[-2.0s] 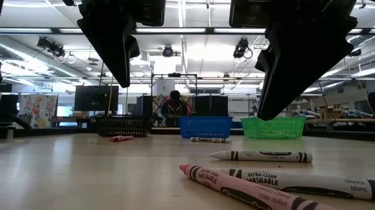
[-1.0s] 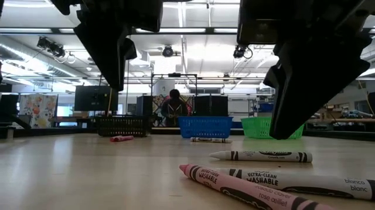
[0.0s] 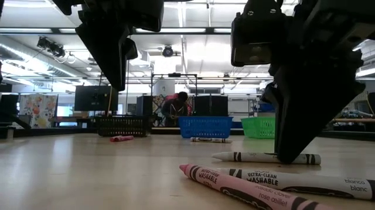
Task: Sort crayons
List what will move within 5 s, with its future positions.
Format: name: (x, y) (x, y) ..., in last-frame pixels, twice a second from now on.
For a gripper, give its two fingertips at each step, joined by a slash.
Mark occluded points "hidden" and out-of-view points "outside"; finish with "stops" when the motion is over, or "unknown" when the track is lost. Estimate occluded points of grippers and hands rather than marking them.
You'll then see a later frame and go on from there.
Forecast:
white crayon: (267, 157) (259, 146) (262, 126) (273, 101) (271, 79) (269, 79) (270, 90) (272, 109) (275, 117) hidden hidden
robot's left gripper: (120, 90)/(117, 87) (120, 90)/(117, 87) (120, 90)/(116, 87) (121, 90)/(118, 87) (121, 90)/(118, 87) (121, 90)/(117, 86) (121, 90)/(117, 86) (122, 91)/(118, 87) (126, 90)/(123, 86) (133, 91)/(131, 88) (134, 92)/(132, 88)
robot's right gripper: (282, 169)/(279, 168) (280, 161)/(279, 160) (284, 147)/(283, 147) (282, 109)/(281, 109) (276, 79)/(276, 79) (275, 78)/(275, 78) (272, 91)/(272, 91) (275, 109)/(276, 108) (279, 116)/(279, 116) (279, 119)/(280, 119) (276, 118)/(278, 118)

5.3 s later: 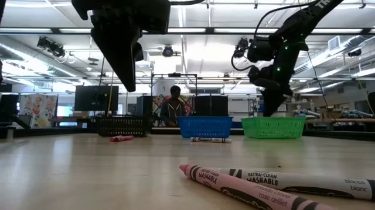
robot's left gripper: (132, 91)/(130, 88) (93, 103)/(88, 101) (59, 108)/(52, 106) (57, 108)/(50, 106) (73, 106)/(67, 103) (75, 105)/(70, 103) (75, 105)/(70, 103) (76, 105)/(70, 103) (78, 104)/(73, 102) (79, 104)/(74, 101) (98, 99)/(95, 95)
robot's right gripper: (265, 115)/(268, 116) (272, 98)/(273, 99) (315, 88)/(316, 90) outside outside outside outside outside outside outside outside

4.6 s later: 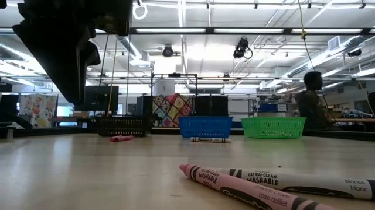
pink crayon: hidden hidden (368, 65) (299, 11) hidden hidden hidden (237, 5) (210, 62) (201, 81) (196, 90)
robot's left gripper: (79, 104)/(74, 101) (104, 96)/(101, 92) (174, 50)/(172, 39) (228, 10)/outside outside outside outside outside (216, 60)/(217, 59) (208, 79)/(209, 78) (199, 88)/(200, 88)
robot's right gripper: outside outside outside (305, 19)/(305, 19) outside outside outside outside outside outside outside

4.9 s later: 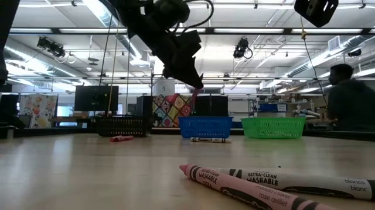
robot's left gripper: (201, 87)/(202, 87) (199, 92)/(200, 92) (198, 109)/(199, 109) (198, 109)/(199, 109) (198, 109)/(199, 109) (198, 109)/(199, 109) (198, 109)/(199, 109) (197, 109)/(200, 109) (188, 94)/(190, 94) (177, 92)/(178, 92) (166, 98)/(166, 98)
robot's right gripper: outside (262, 1)/(261, 2) (263, 7)/(263, 8) (263, 11)/(263, 12) (263, 12)/(263, 13) (263, 12)/(263, 13) (263, 12)/(263, 13) (263, 12)/(263, 13) (267, 20)/(267, 21) stops

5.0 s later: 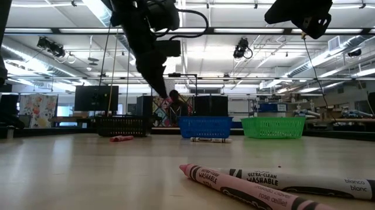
salmon red crayon: (117, 139) (117, 139) (117, 139) (117, 139) (117, 139) (117, 139) (116, 139) (110, 138) stops
robot's left gripper: (166, 98)/(166, 98) (126, 100)/(122, 101) (98, 93)/(94, 92) (115, 102)/(120, 102) (117, 108)/(123, 109) (111, 134)/(117, 135) (116, 135)/(123, 135) (106, 141)/(113, 142) (106, 142)/(113, 142) (105, 142)/(112, 143) (104, 143)/(107, 143)
robot's right gripper: (268, 21)/(268, 22) (269, 21)/(268, 22) (268, 21)/(268, 22) (269, 21)/(269, 22) (279, 15)/(279, 16) (292, 17)/(292, 18) (290, 50)/(290, 51) (289, 47)/(288, 48) stops

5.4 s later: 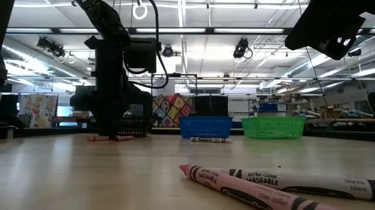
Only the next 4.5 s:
salmon red crayon: (106, 138) (106, 127) (117, 108) (121, 106) (123, 110) (124, 115) hidden hidden hidden hidden
robot's left gripper: (105, 143)/(106, 143) (115, 130)/(116, 130) (123, 110)/(124, 110) (126, 108)/(126, 108) (128, 109)/(129, 110) (129, 116)/(129, 116) (130, 116)/(130, 116) (127, 116)/(128, 116) (129, 87)/(130, 86) (109, 60)/(108, 56)
robot's right gripper: (289, 47)/(288, 48) (289, 47)/(289, 48) (289, 47)/(289, 48) (289, 48)/(289, 49) (287, 47)/(287, 48) (287, 47)/(287, 48) (287, 47)/(286, 48) (286, 47)/(286, 48) (267, 24)/(267, 25) outside

